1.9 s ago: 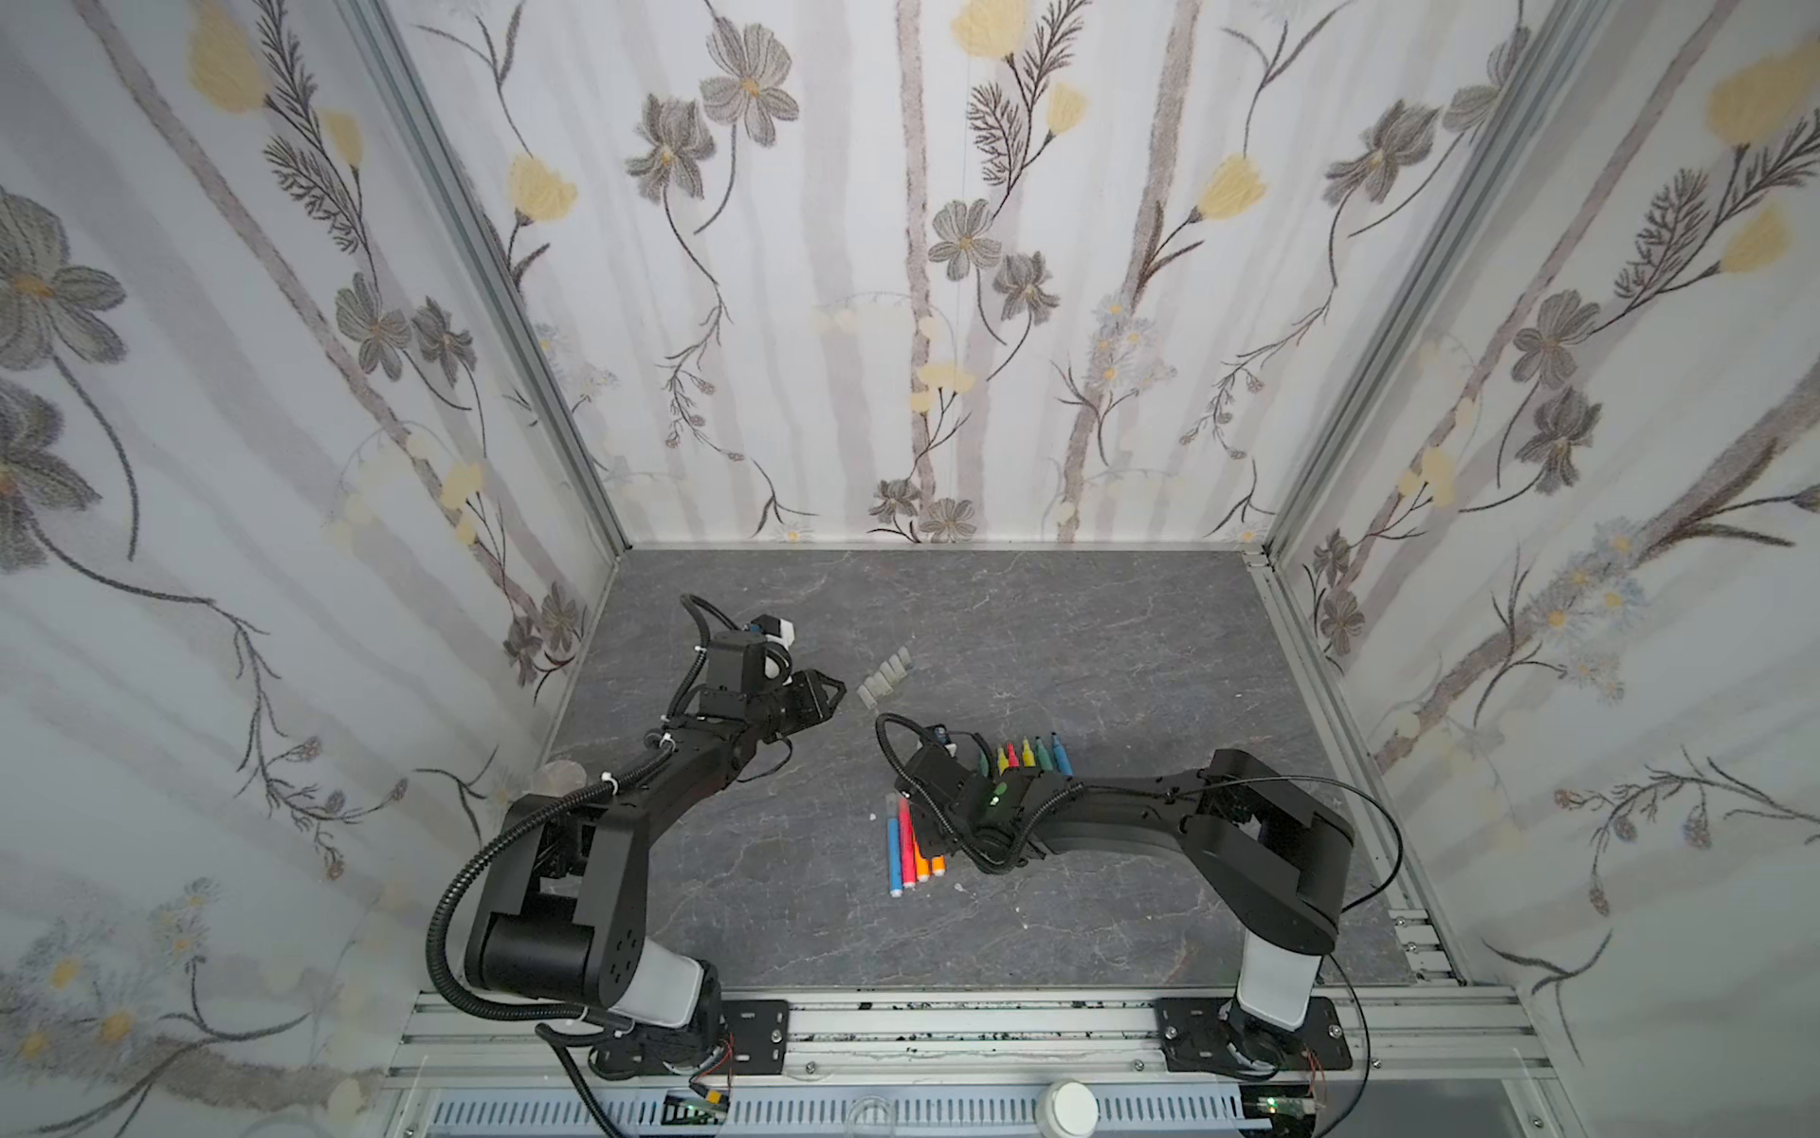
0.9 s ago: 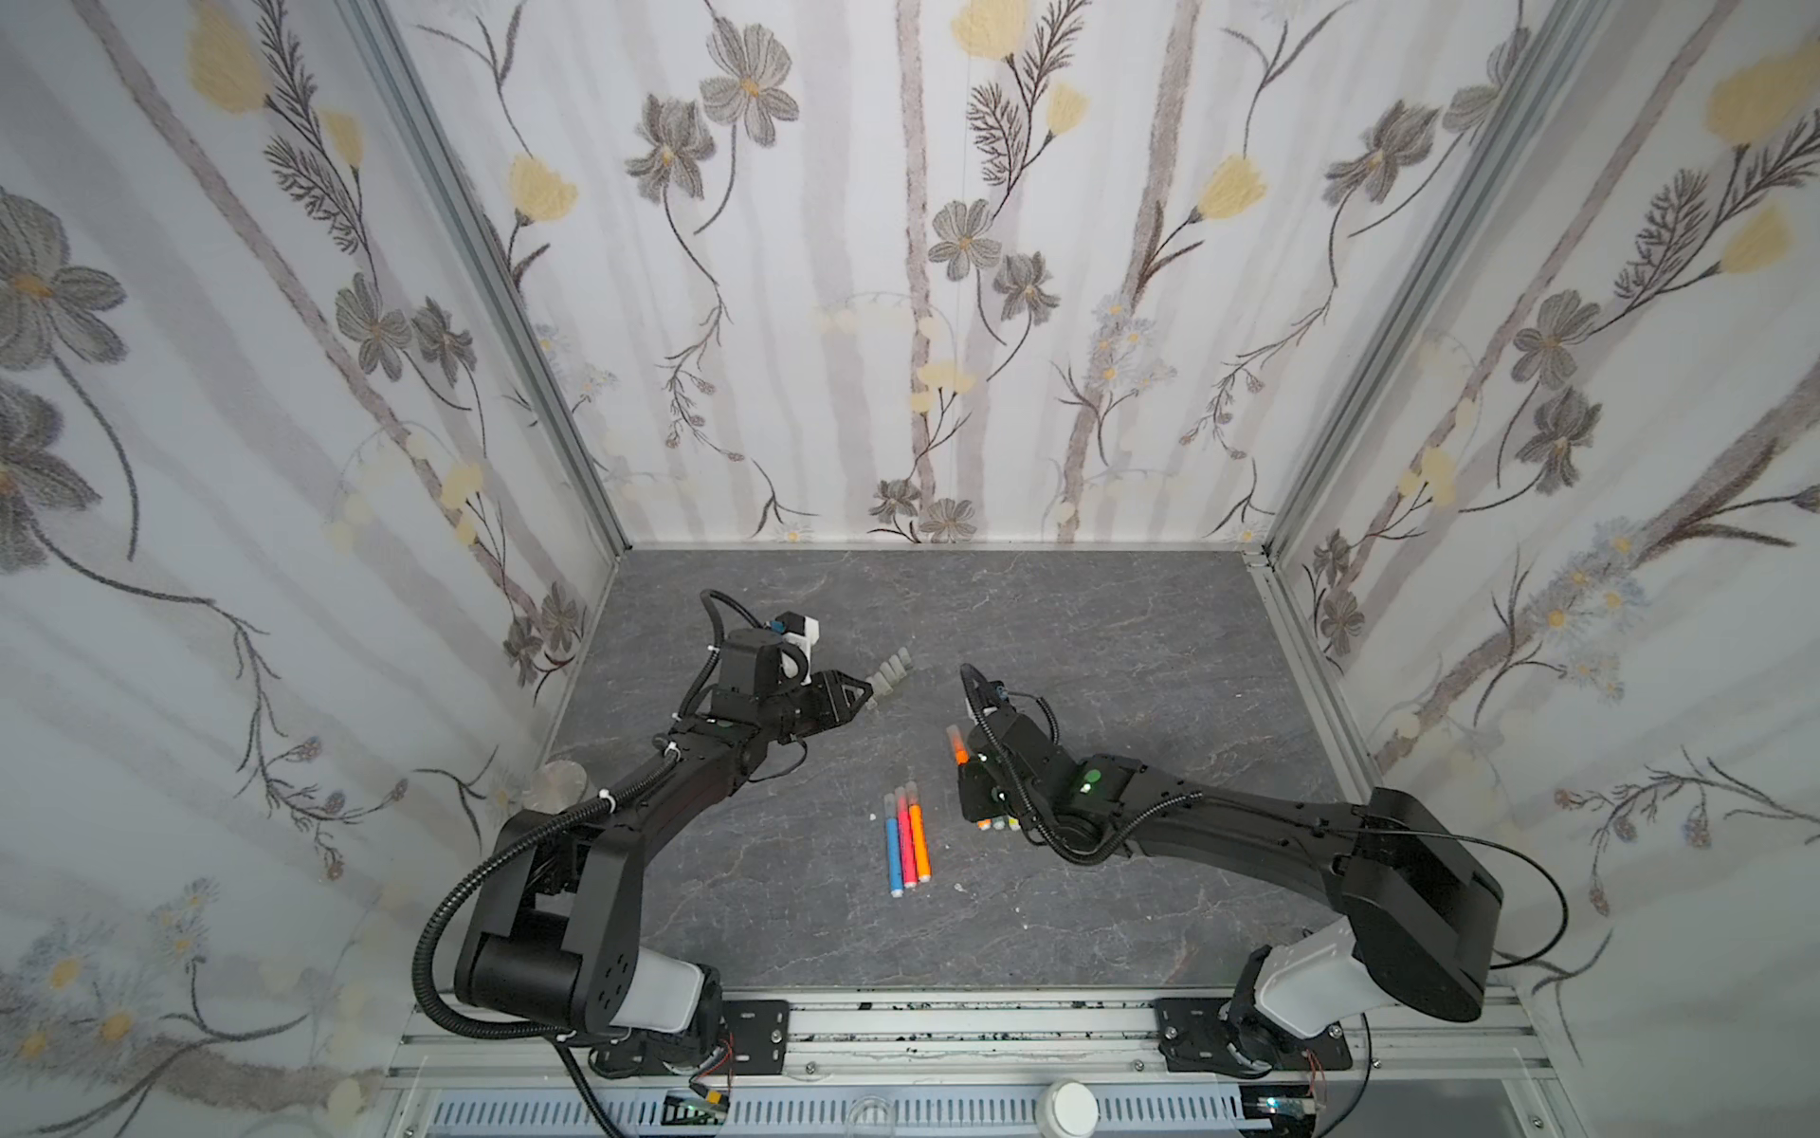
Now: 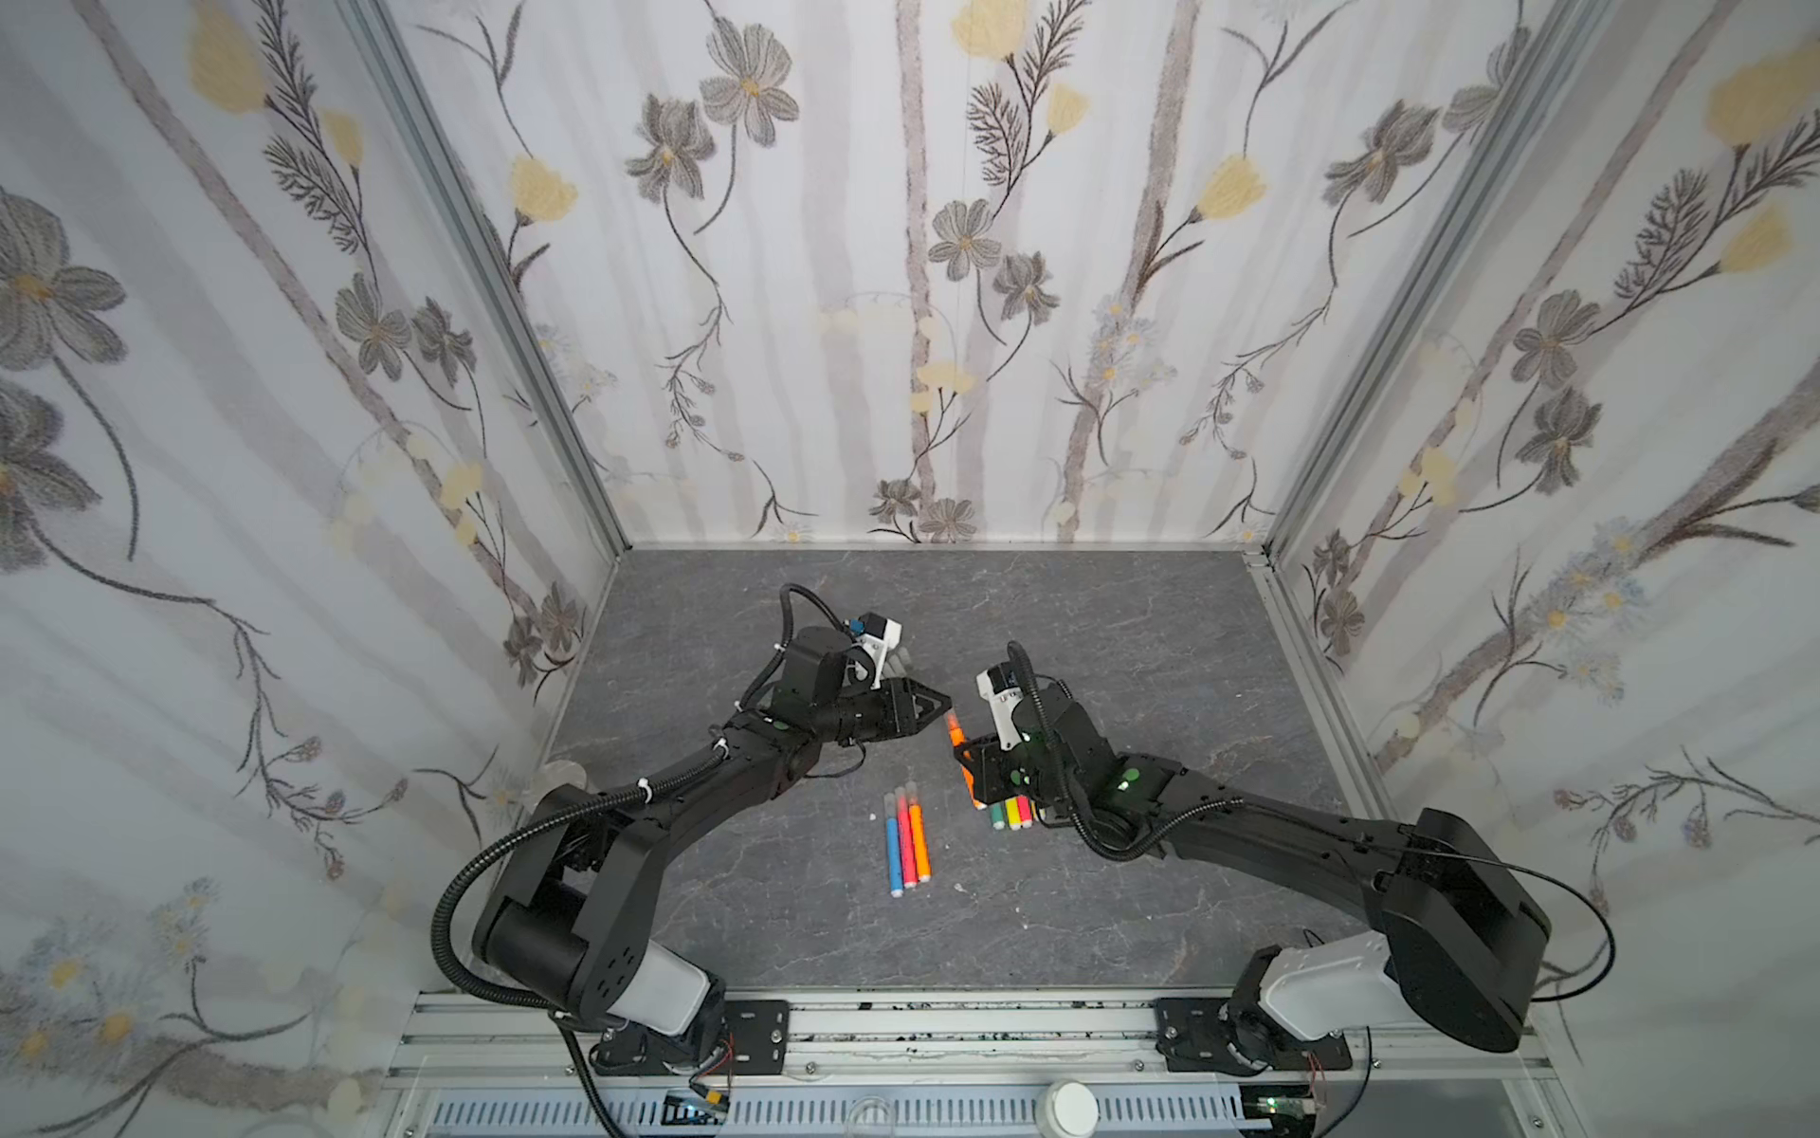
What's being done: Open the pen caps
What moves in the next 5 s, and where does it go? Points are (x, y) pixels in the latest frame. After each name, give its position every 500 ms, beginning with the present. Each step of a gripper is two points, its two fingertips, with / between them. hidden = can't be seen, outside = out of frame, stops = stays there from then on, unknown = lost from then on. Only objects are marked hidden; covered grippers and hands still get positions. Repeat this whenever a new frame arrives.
left gripper: (953, 697)/(938, 717) (964, 700)/(953, 717) (964, 697)/(955, 711) (968, 695)/(962, 707) (954, 686)/(949, 699) (928, 673)/(923, 687) (901, 663)/(896, 678) (909, 681)/(901, 697) (949, 709)/(939, 729) (953, 703)/(944, 722) (954, 700)/(946, 715)

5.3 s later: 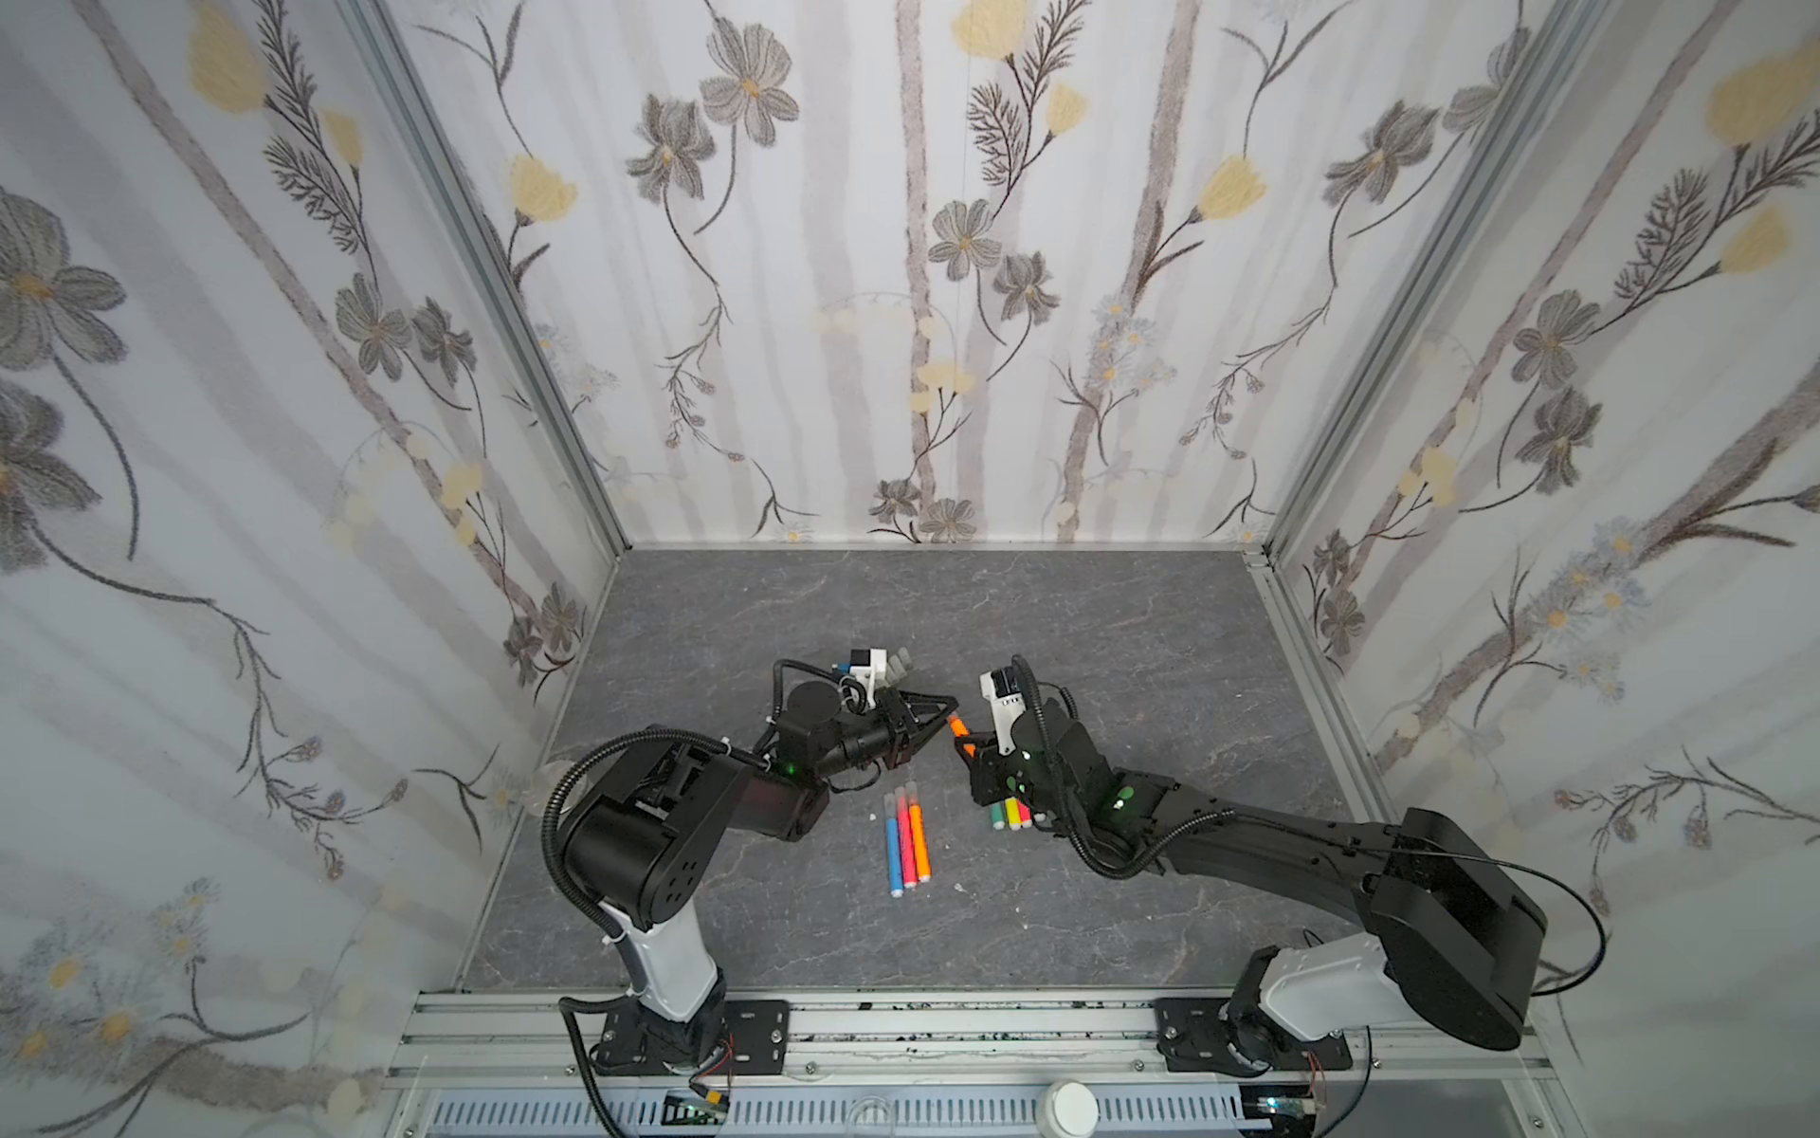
orange highlighter: (973, 754) (975, 757) (987, 762) (983, 804) stops
translucent orange pen cap: (947, 706) (953, 708) (961, 703) (899, 667) (839, 688) (828, 712) (828, 714) (835, 718) (843, 721) (853, 712) (862, 703)
left gripper: (955, 700)/(950, 711) (961, 703)/(955, 714) (973, 697)/(967, 708) (904, 655)/(899, 666) (845, 675)/(839, 686) (833, 700)/(828, 709) (833, 703)/(828, 711) (841, 706)/(835, 716) (849, 710)/(843, 721) (857, 700)/(851, 712) (860, 690)/(853, 704)
right gripper: (958, 745)/(975, 737) (961, 748)/(978, 740) (973, 754)/(992, 748) (971, 802)/(991, 794) (957, 801)/(977, 795) (962, 808)/(982, 803) (964, 808)/(984, 805) (961, 798)/(987, 794) (962, 783)/(987, 777) (960, 789)/(986, 784) (939, 810)/(964, 804)

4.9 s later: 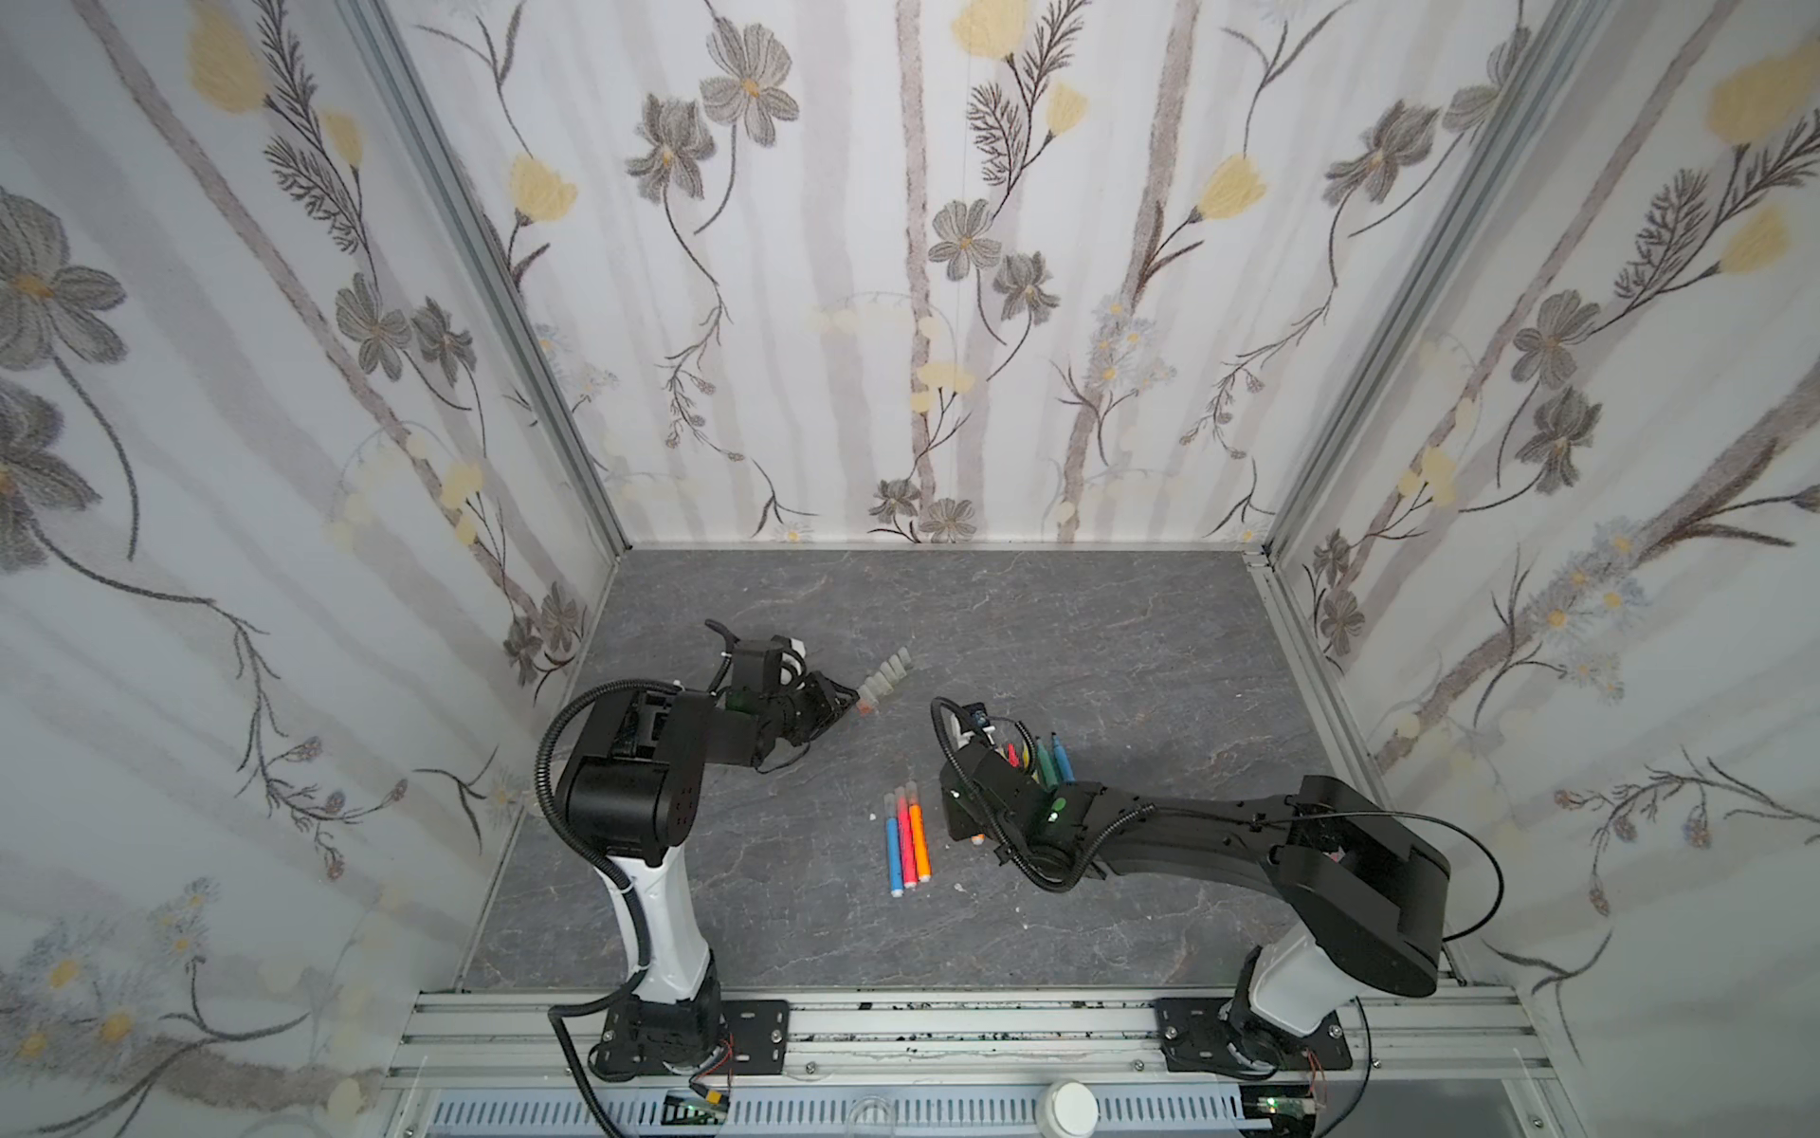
light orange highlighter: (919, 839) (919, 839) (919, 839) (922, 839) (933, 834) (954, 795) (961, 765) stops
translucent pale orange pen cap: (910, 794) (910, 794) hidden hidden hidden (936, 749) (949, 720) stops
left gripper: (859, 691)/(853, 703) (859, 679)/(850, 699) (853, 666)/(841, 688) (844, 666)/(833, 689) (842, 671)/(830, 694) (896, 701)/(882, 721) (944, 706)/(930, 725) (956, 708)/(942, 725) stops
right gripper: (944, 805)/(970, 799) (921, 825)/(947, 819) (912, 836)/(936, 830) (911, 842)/(931, 836) (921, 834)/(941, 828) (943, 788)/(963, 782) (949, 753)/(969, 748) stops

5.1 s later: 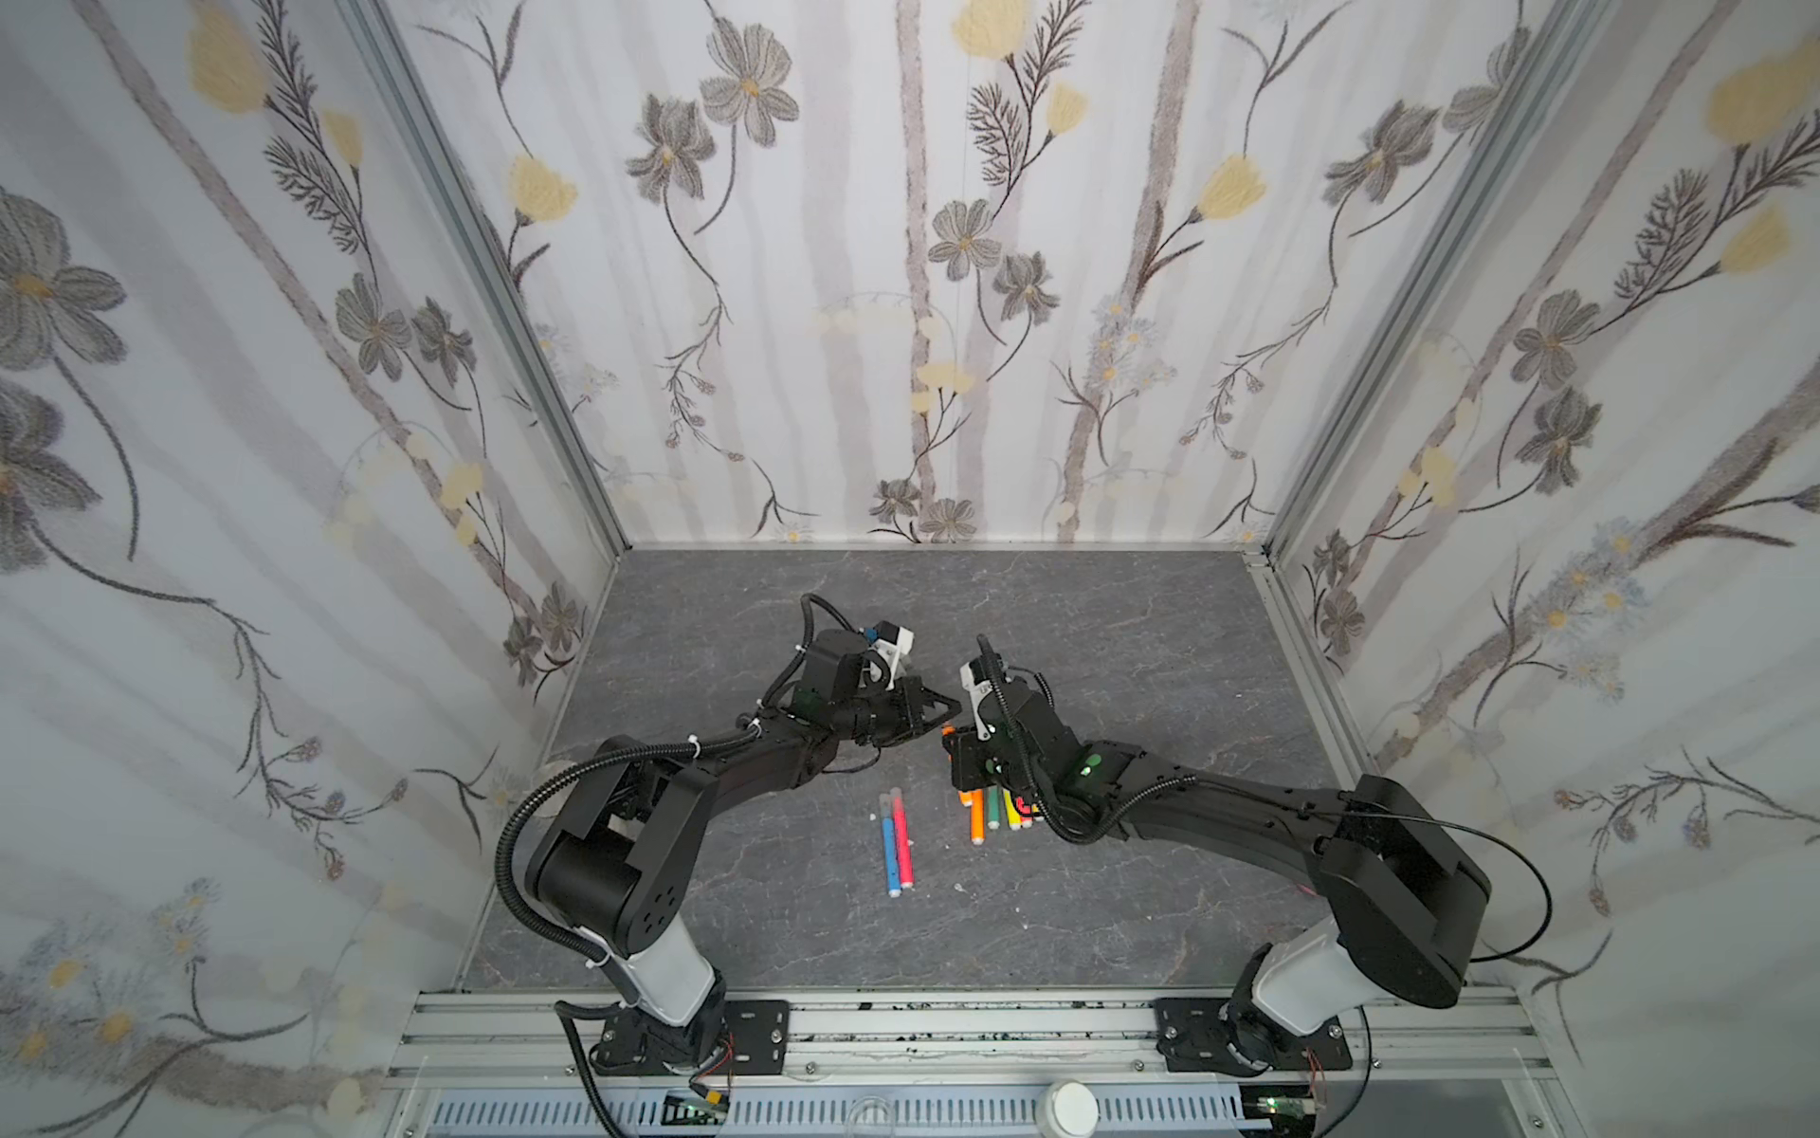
light orange highlighter: (958, 762) (959, 752) (960, 743) (960, 740) (958, 740) (958, 740) (958, 750) (957, 768) (957, 792) (958, 806) (958, 811)
translucent pale orange pen cap: (947, 714) (947, 704) (947, 695) (946, 691) (944, 691) (944, 691) (934, 681) (897, 666) (846, 677) (830, 703) (834, 719)
left gripper: (961, 700)/(953, 714) (963, 692)/(955, 703) (960, 681)/(953, 693) (957, 678)/(952, 690) (955, 680)/(950, 691) (958, 680)/(950, 691) (948, 671)/(940, 683) (911, 656)/(904, 669) (860, 667)/(853, 680) (842, 695)/(834, 706) (842, 711)/(837, 722)
right gripper: (944, 745)/(964, 740) (947, 748)/(967, 742) (947, 744)/(969, 738) (945, 741)/(969, 736) (941, 740)/(967, 734) (944, 737)/(967, 732) (946, 747)/(967, 741) (946, 768)/(965, 761) (946, 795)/(966, 788) (947, 809)/(967, 803) (946, 814)/(967, 808)

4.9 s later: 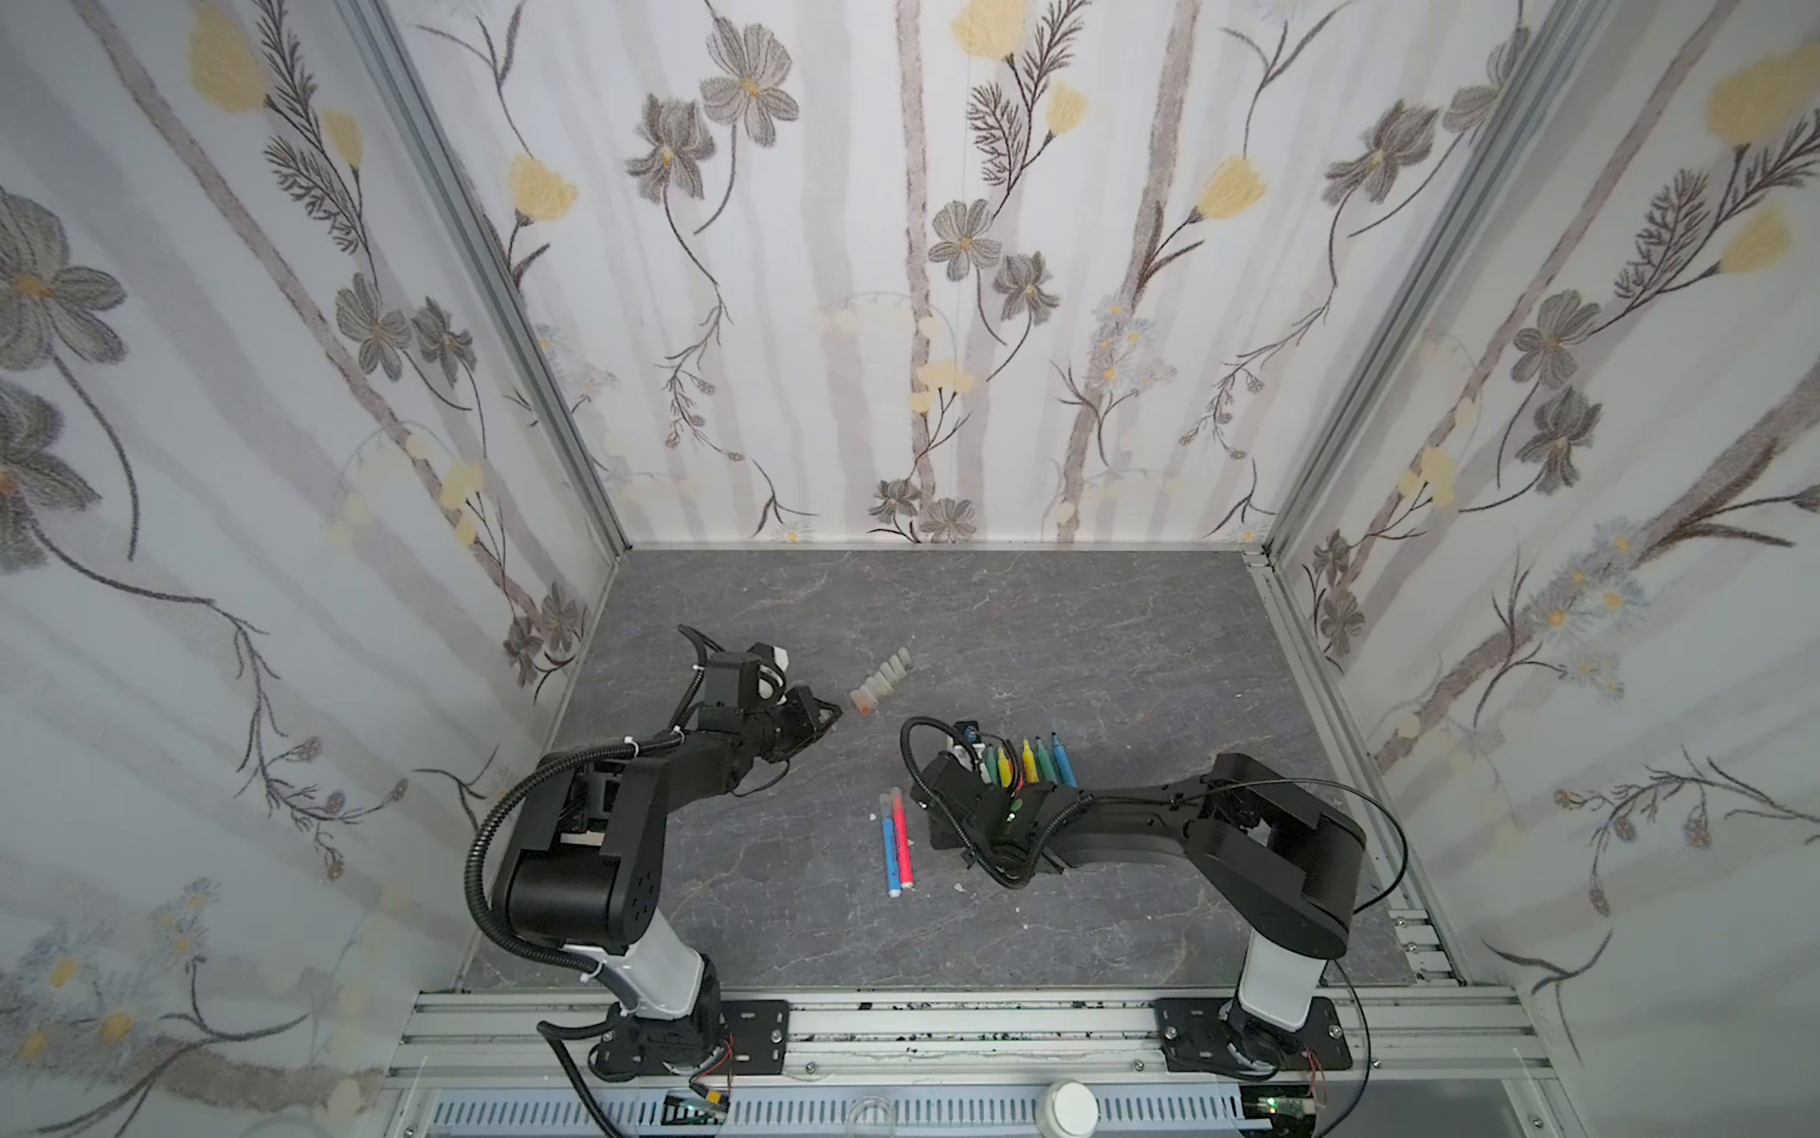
pink highlighter: (904, 845) (904, 845) (904, 845) (904, 845) (904, 845) (904, 845) (905, 845) (907, 845) (947, 805) (947, 768) (945, 767)
translucent pink pen cap: (896, 797) (896, 797) (896, 797) (896, 797) (896, 797) hidden hidden hidden (930, 757) (933, 723) (932, 721)
left gripper: (842, 708)/(836, 720) (845, 719)/(839, 728) (852, 709)/(846, 719) (856, 701)/(849, 713) (856, 697)/(847, 711) (843, 682)/(831, 707) (835, 681)/(824, 707) (833, 683)/(822, 708) (873, 697)/(859, 720) (938, 714)/(927, 734) (940, 711)/(930, 729)
right gripper: (947, 814)/(967, 808) (944, 813)/(970, 807) (946, 795)/(972, 790) (942, 790)/(968, 784) (930, 802)/(955, 797) (900, 830)/(925, 824) (894, 840)/(917, 835) (896, 842)/(916, 836) (933, 797)/(953, 791) (933, 754)/(953, 748) (931, 753)/(951, 747)

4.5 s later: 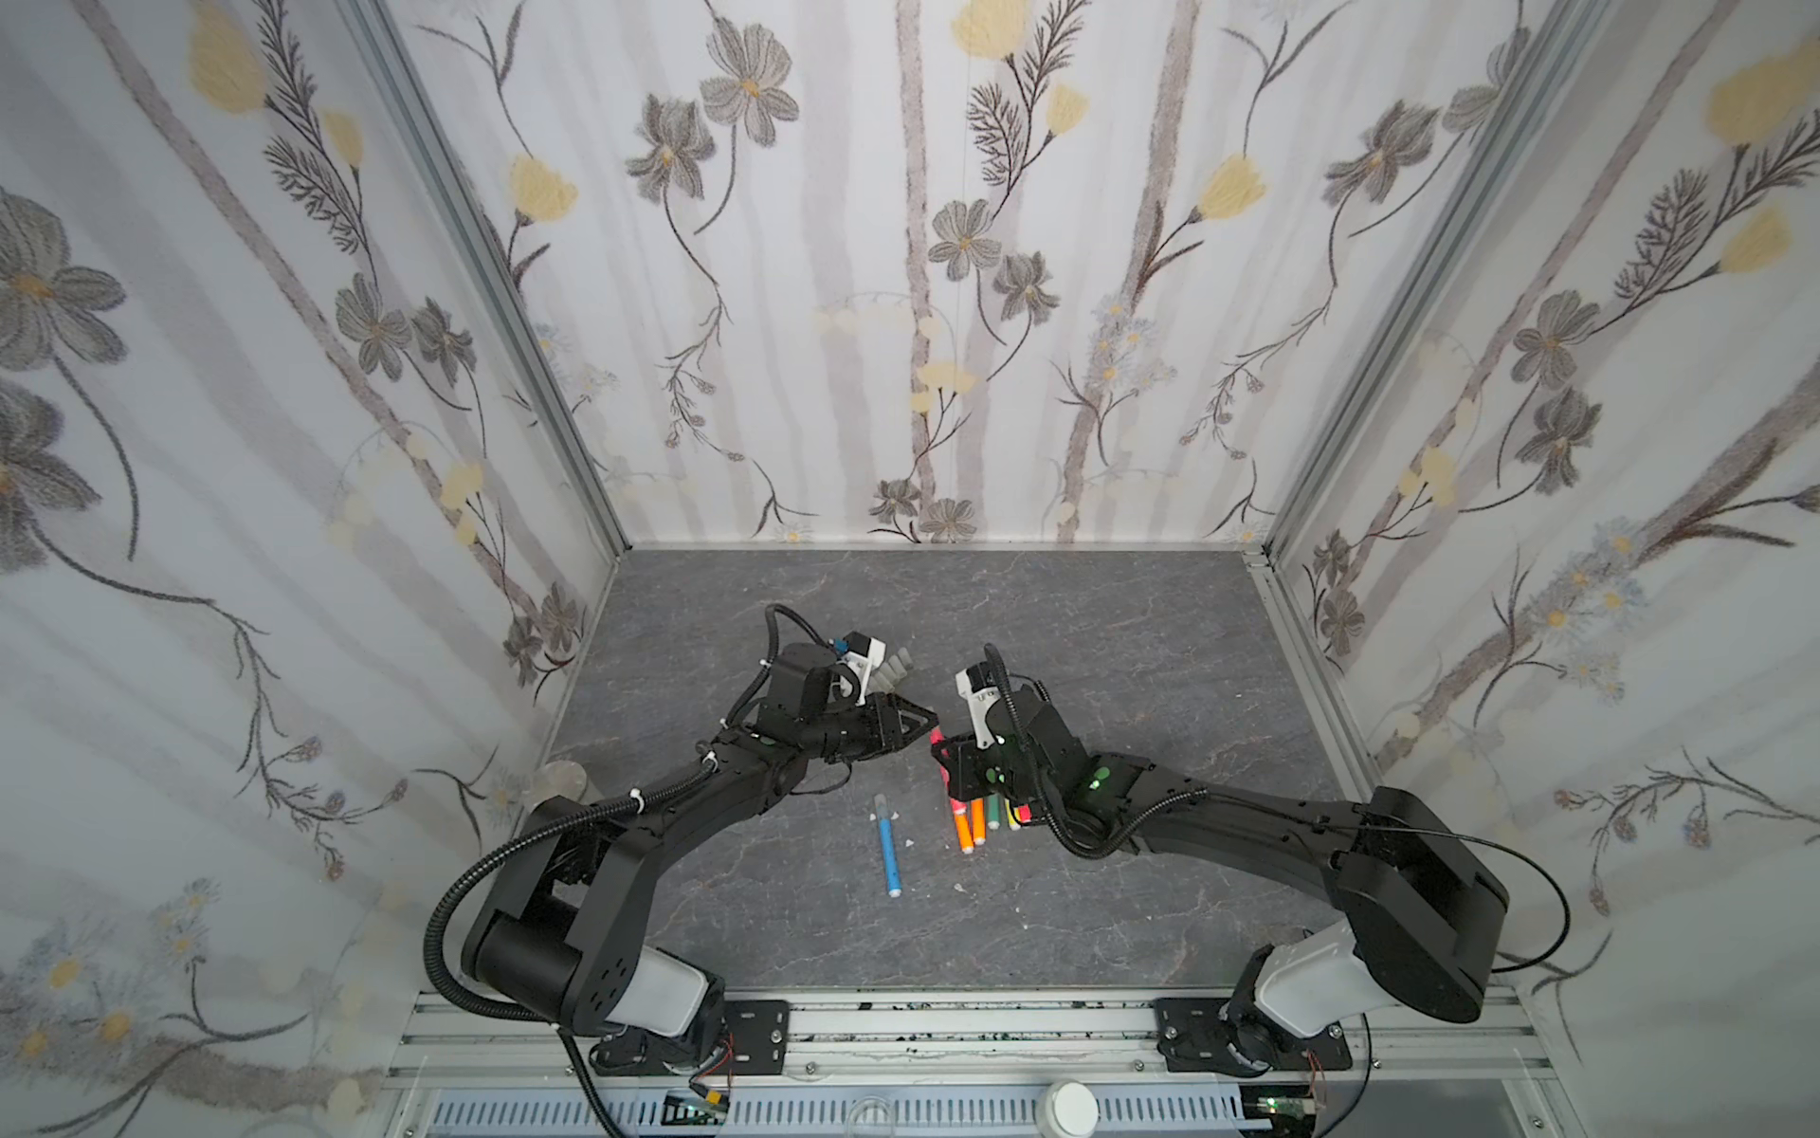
translucent pink pen cap: (933, 723) (932, 721) (931, 719) (930, 717) (930, 710) (930, 703) (928, 701) (927, 701) (927, 703) (930, 700) (902, 673)
left gripper: (938, 714)/(927, 734) (940, 711)/(930, 729) (942, 708)/(933, 725) (944, 706)/(936, 720) (943, 700)/(936, 713) (941, 694)/(936, 706) (939, 691)/(934, 702) (939, 689)/(933, 701) (941, 691)/(933, 706) (944, 691)/(936, 703) (913, 662)/(907, 674)

